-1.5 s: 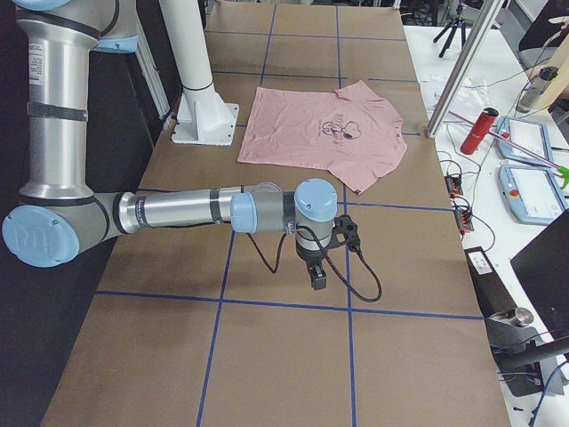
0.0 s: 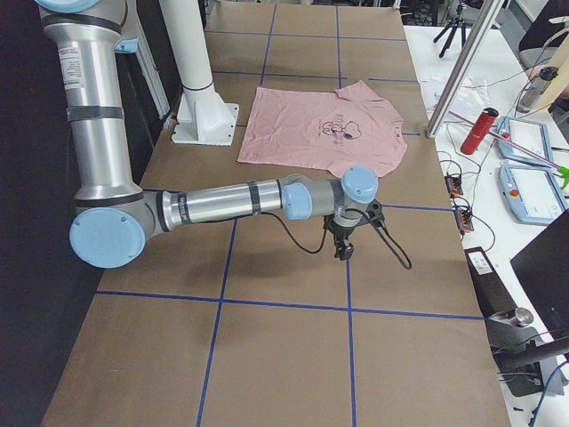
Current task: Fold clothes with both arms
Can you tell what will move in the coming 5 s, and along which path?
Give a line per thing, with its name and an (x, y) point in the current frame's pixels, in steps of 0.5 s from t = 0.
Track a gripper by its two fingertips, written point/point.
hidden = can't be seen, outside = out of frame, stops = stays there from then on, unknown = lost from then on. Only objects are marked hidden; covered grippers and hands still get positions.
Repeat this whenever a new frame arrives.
robot's right gripper: (326, 229)/(337, 255) (357, 187)/(364, 209) (362, 174)/(361, 191) (365, 179)/(362, 193) (363, 185)/(361, 197) (362, 191)/(361, 196) (362, 188)/(362, 188) (361, 172)/(361, 172) (368, 156)/(368, 156) (372, 152)/(372, 153) (368, 132)/(365, 145)

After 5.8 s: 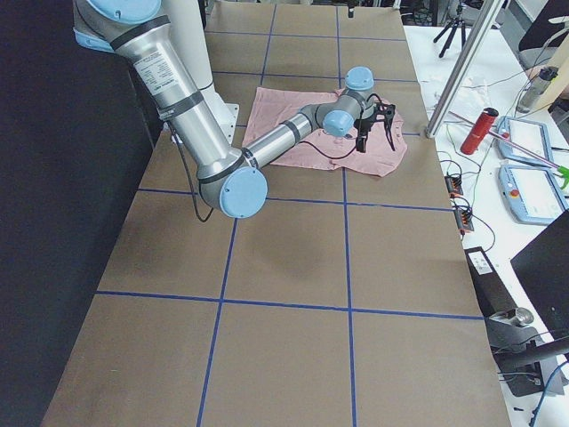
robot's left gripper: (349, 18)/(350, 20) (358, 37)/(358, 42) (362, 66)/(361, 73) (359, 77)/(358, 83) (360, 80)/(359, 86) (362, 82)/(362, 86) (363, 87)/(363, 87) (365, 100)/(365, 100) (373, 102)/(373, 102) (370, 98)/(371, 101) (352, 83)/(353, 88)
robot's right gripper: (368, 132)/(363, 152) (371, 146)/(367, 167) (366, 153)/(362, 175) (361, 154)/(358, 176) (359, 154)/(357, 175) (359, 155)/(357, 177) (357, 155)/(355, 177) (355, 156)/(354, 178) (355, 156)/(353, 178) (354, 154)/(352, 175) (339, 130)/(334, 150)

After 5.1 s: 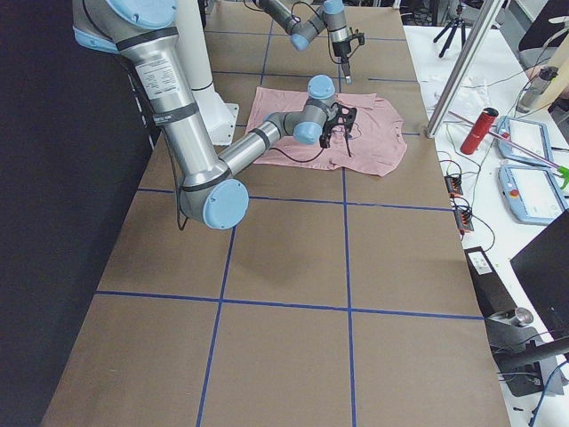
robot's left gripper: (348, 81)/(349, 85) (338, 79)/(339, 82) (340, 78)/(341, 81) (340, 77)/(341, 81) (340, 77)/(341, 81) (341, 77)/(341, 81) (341, 77)/(341, 81) (335, 75)/(338, 77) (292, 75)/(296, 78) (263, 82)/(268, 87) (259, 84)/(263, 90)
robot's right gripper: (333, 126)/(326, 146) (284, 124)/(276, 140) (260, 141)/(249, 152) (251, 149)/(241, 159) (248, 152)/(238, 162) (244, 155)/(235, 163) (239, 161)/(239, 161) (240, 156)/(240, 156) (239, 151)/(239, 151) stops

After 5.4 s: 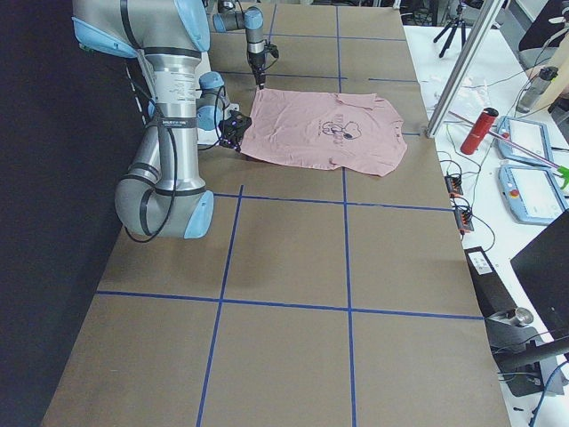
pink t-shirt: (324, 132) (324, 132) (322, 131) (320, 131) (326, 132) (332, 134) (340, 134) (348, 134) stops
robot's left gripper: (259, 86)/(262, 91) (259, 87)/(261, 90) (259, 89)/(259, 89) (254, 87)/(254, 87) (247, 82)/(247, 82) (287, 79)/(288, 79) (336, 80)/(336, 80) (356, 75)/(356, 75) (367, 84)/(367, 84) (372, 88)/(372, 88) (372, 88)/(373, 89)
robot's right gripper: (239, 151)/(239, 151) (239, 151)/(239, 151) (239, 151)/(239, 151) (235, 151)/(235, 151) (236, 143)/(236, 143) (283, 136)/(283, 136) (332, 149)/(331, 150) (359, 157)/(359, 157) (372, 162)/(372, 162) (375, 166)/(375, 167) (377, 161)/(375, 167)

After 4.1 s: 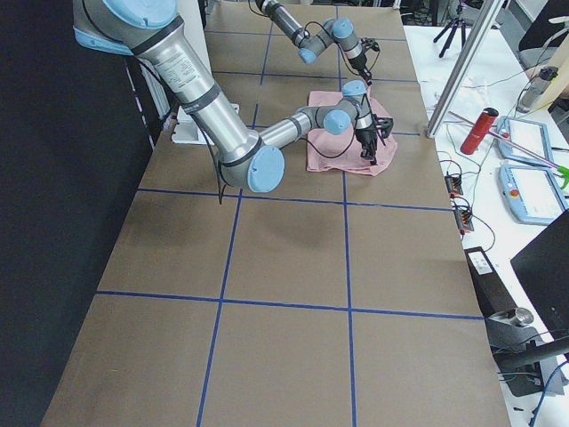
pink t-shirt: (350, 133) (350, 133) (350, 133) (350, 133) (350, 133) (350, 133) (350, 133) (350, 133) (350, 133) (348, 134) (338, 137)
robot's left gripper: (369, 86)/(370, 86) (371, 88)/(372, 88) (371, 87)/(373, 88) (362, 81)/(364, 82) (356, 73)/(360, 73) stops
robot's right gripper: (374, 164)/(374, 164) (375, 167)/(375, 167) (377, 156)/(374, 165) (352, 145)/(345, 161) (327, 149)/(316, 165) (320, 157)/(309, 169) (313, 162)/(303, 172) (311, 162)/(302, 172) (311, 164)/(304, 172) (310, 167)/(310, 167) (302, 156)/(302, 156)

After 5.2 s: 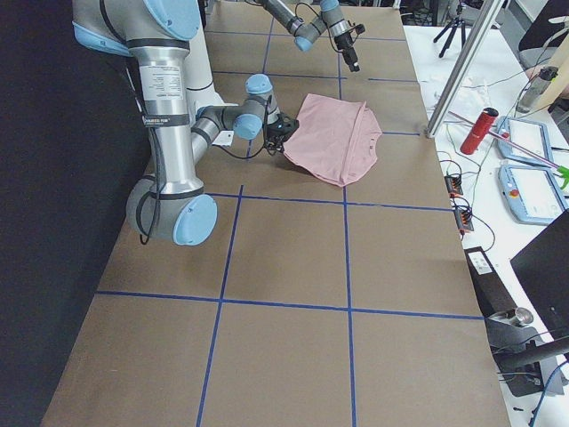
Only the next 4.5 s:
pink t-shirt: (333, 139) (313, 146) (292, 152) (282, 156) (282, 156) (282, 155) (283, 153) (284, 152) (305, 141) (325, 130)
robot's left gripper: (354, 73)/(358, 73) (353, 73)/(357, 72) (336, 82)/(342, 81) (299, 95)/(306, 97) (283, 102)/(290, 108) (281, 106)/(285, 111) (283, 109)/(283, 109) (291, 101)/(291, 102) (330, 92)/(330, 92) (372, 95)/(372, 95)
robot's right gripper: (280, 152)/(280, 152) (224, 154)/(224, 155) (230, 148)/(223, 157) (275, 127)/(262, 143) (289, 121)/(277, 139) (292, 121)/(280, 139) (293, 124)/(280, 141) (293, 125)/(281, 142) (295, 119)/(283, 137) (302, 107)/(290, 126)

